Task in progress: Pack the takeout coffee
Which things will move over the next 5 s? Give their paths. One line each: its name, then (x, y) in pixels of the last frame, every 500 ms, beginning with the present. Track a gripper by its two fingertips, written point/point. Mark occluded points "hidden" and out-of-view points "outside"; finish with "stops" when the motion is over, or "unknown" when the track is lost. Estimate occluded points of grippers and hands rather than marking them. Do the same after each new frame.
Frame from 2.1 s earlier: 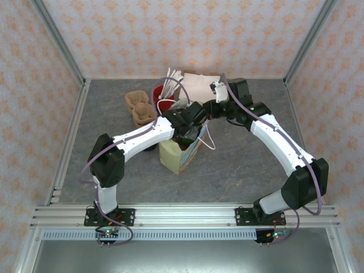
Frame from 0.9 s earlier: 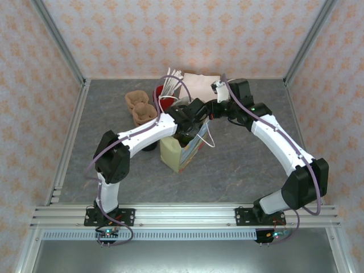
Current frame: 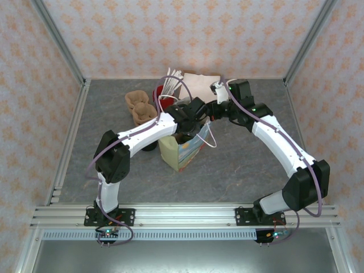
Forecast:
paper bag with handles: (183, 136) (183, 136) (184, 135) (186, 135) (187, 134) (189, 134) (190, 135) (191, 137) (191, 139) (186, 143) (184, 144)
green coffee cup with black lid: (187, 134) (189, 133) (191, 133) (192, 133) (194, 132) (195, 131) (194, 131) (193, 131) (192, 131) (186, 139) (188, 139)
brown pulp cup carrier: (183, 142) (184, 142) (185, 141) (187, 140) (189, 140) (191, 139) (191, 142) (191, 145) (191, 148) (185, 151) (185, 151)
robot's left gripper: (183, 125)/(200, 132) (183, 125)/(201, 132) (183, 124)/(202, 131) (183, 124)/(202, 131) (184, 121)/(203, 128) (188, 112)/(207, 119) (167, 80)/(191, 83) (136, 89)/(159, 85) (140, 92)/(162, 87) (141, 86)/(162, 82) (145, 88)/(164, 86)
robot's right gripper: (204, 108)/(204, 108) (204, 108)/(204, 108) (205, 107)/(205, 107) (205, 107)/(205, 107) (208, 105)/(208, 105) (210, 103)/(210, 103) (208, 104)/(208, 104) (202, 108)/(202, 108) (201, 108)/(201, 108) (195, 109)/(196, 108) (194, 93)/(200, 90)

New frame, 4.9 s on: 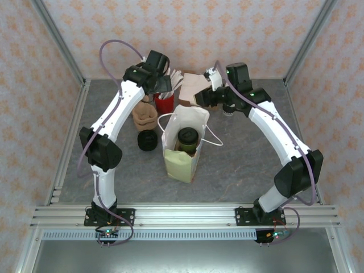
white wrapped straw: (168, 89) (168, 89) (168, 89) (168, 89) (168, 89) (168, 89) (168, 88) (166, 86) (161, 81) (161, 84) (174, 102)
robot's left gripper: (145, 88)/(164, 85) (148, 88)/(163, 86) (150, 99)/(161, 97) (156, 97)/(164, 96) (157, 97)/(165, 96) (157, 97)/(163, 97) (159, 94)/(160, 94) (155, 92)/(156, 92) (147, 82)/(147, 82) (149, 82)/(150, 82) (154, 105)/(155, 105)
robot's right gripper: (194, 97)/(200, 94) (196, 78)/(203, 76) (201, 72)/(208, 72) (202, 76)/(210, 77) (205, 76)/(213, 76) (206, 79)/(214, 79) (207, 80)/(214, 80) (206, 79)/(213, 79) (202, 75)/(209, 76) (197, 70)/(204, 71) (196, 71)/(203, 73)

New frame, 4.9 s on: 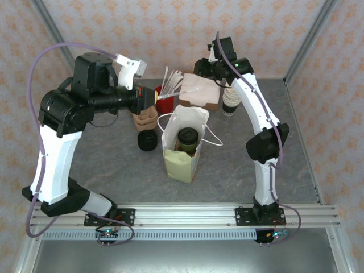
white wrapped straw: (176, 93) (167, 135) (166, 131) (172, 144) (177, 143) stops
robot's left gripper: (156, 94)/(157, 95) (147, 131)/(148, 131) (151, 128)/(152, 129) (159, 131)/(165, 136) (144, 105)/(164, 113) (119, 105)/(147, 106) (123, 103)/(150, 103) (123, 114)/(147, 113) (123, 117)/(146, 116) (118, 112)/(142, 110) (109, 115)/(134, 112)
robot's right gripper: (196, 70)/(203, 72) (197, 75)/(203, 77) (196, 78)/(203, 80) (196, 81)/(202, 82) (197, 82)/(203, 83) (198, 89)/(205, 91) (196, 84)/(203, 85) (190, 90)/(199, 92) (192, 90)/(202, 91) (195, 88)/(207, 90) (196, 90)/(206, 92)

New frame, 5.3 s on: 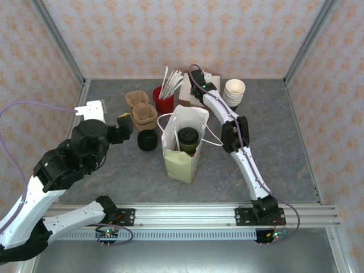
white paper napkin: (200, 89) (200, 89) (198, 79) (195, 63) (190, 72) (186, 88) (182, 103) (180, 119) (179, 124) (180, 126) (183, 132)
robot's left gripper: (101, 118)/(126, 115) (97, 120)/(122, 116) (97, 124)/(122, 120) (98, 125)/(122, 120) (104, 121)/(129, 118) (111, 126)/(136, 124) (108, 129)/(132, 126) (108, 133)/(132, 129) (111, 134)/(134, 130) (111, 134)/(134, 131) (108, 134)/(131, 130)
robot's right gripper: (196, 90)/(205, 92) (196, 89)/(201, 90) (195, 86)/(195, 86) (195, 64)/(195, 64) (200, 48)/(200, 48) (198, 70)/(198, 70) (191, 108)/(191, 108) (188, 120)/(188, 120) (191, 129)/(191, 130) (185, 128)/(192, 131) (185, 114)/(194, 117)

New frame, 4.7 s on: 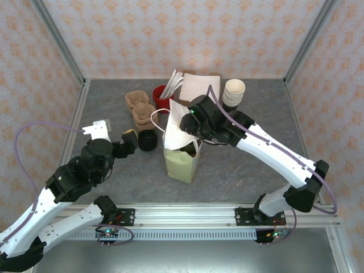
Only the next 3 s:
white paper napkin: (180, 126) (185, 136) stops
robot's left gripper: (109, 135)/(132, 131) (108, 134)/(131, 130) (102, 129)/(127, 125) (89, 124)/(115, 118) (89, 143)/(110, 136) (103, 131)/(124, 127) (109, 128)/(129, 126)
robot's right gripper: (184, 124)/(193, 127) (185, 114)/(192, 116) (188, 90)/(202, 92) (251, 95)/(276, 102) (253, 131)/(274, 137) (248, 126)/(267, 131) (246, 125)/(266, 129)

